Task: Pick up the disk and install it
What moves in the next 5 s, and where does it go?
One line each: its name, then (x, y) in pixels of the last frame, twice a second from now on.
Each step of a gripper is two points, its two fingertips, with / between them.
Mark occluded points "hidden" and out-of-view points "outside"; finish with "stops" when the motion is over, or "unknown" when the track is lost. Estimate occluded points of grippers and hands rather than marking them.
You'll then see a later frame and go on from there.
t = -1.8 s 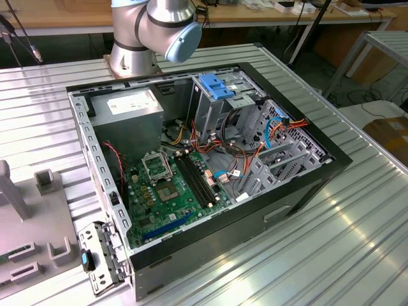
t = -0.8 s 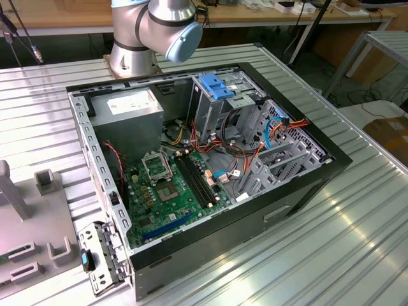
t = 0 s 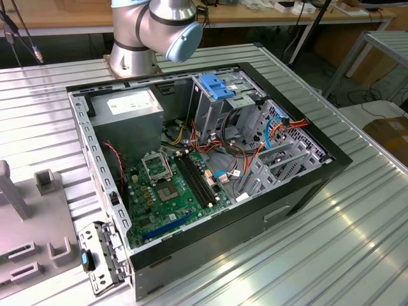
hard disk in blue caddy: hidden hidden hidden hidden (4, 73) (6, 66) (8, 58) (11, 50) (14, 48) (17, 47) (23, 46)

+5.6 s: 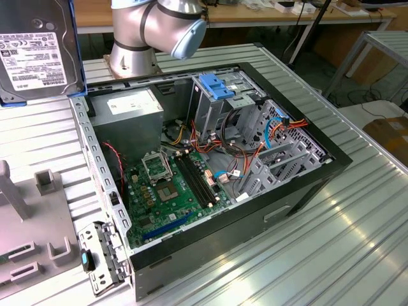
hard disk in blue caddy: (34, 47) (43, 48) (55, 50) (69, 51) (78, 53) (90, 53) (103, 54) (121, 55) (136, 56) (148, 56) (157, 56)
gripper: outside (1, 15)/(3, 26) (18, 18)/(20, 29) (33, 20)/(36, 32) (46, 22)/(49, 33) (60, 23)/(64, 34) (76, 25)/(81, 36) (92, 26)/(98, 37) (109, 28)/(115, 39) (123, 29)/(130, 39) (134, 29)/(142, 40)

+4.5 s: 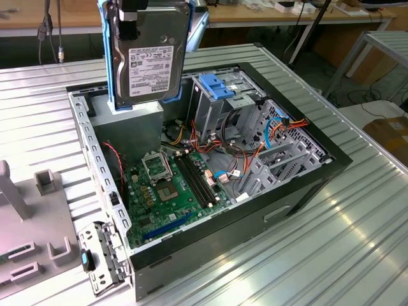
hard disk in blue caddy: (148, 56) (157, 56) (166, 56) (175, 56) (180, 56) (181, 57) (188, 61) (200, 69) (202, 69) (204, 70) (206, 71)
gripper: (123, 29)/(130, 39) (134, 29)/(142, 40) (152, 31)/(160, 41) (157, 31)/(165, 41) (157, 31)/(165, 41) (157, 31)/(165, 41) (160, 34)/(169, 44) (181, 44)/(190, 55) (187, 46)/(196, 57) stops

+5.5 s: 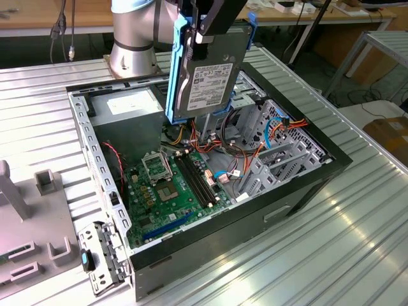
hard disk in blue caddy: (208, 71) (216, 80) (224, 88) (236, 89) (248, 89) (261, 89) (271, 90) (279, 93) (286, 97) (291, 102) (296, 106)
gripper: (189, 48)/(198, 59) (196, 56)/(206, 68) (204, 65)/(215, 78) (220, 64)/(231, 76) (239, 62)/(250, 73) (249, 62)/(261, 73) (259, 67)/(271, 79) (269, 71)/(281, 82) (276, 74)/(289, 86) (281, 77)/(294, 89) (288, 83)/(301, 95)

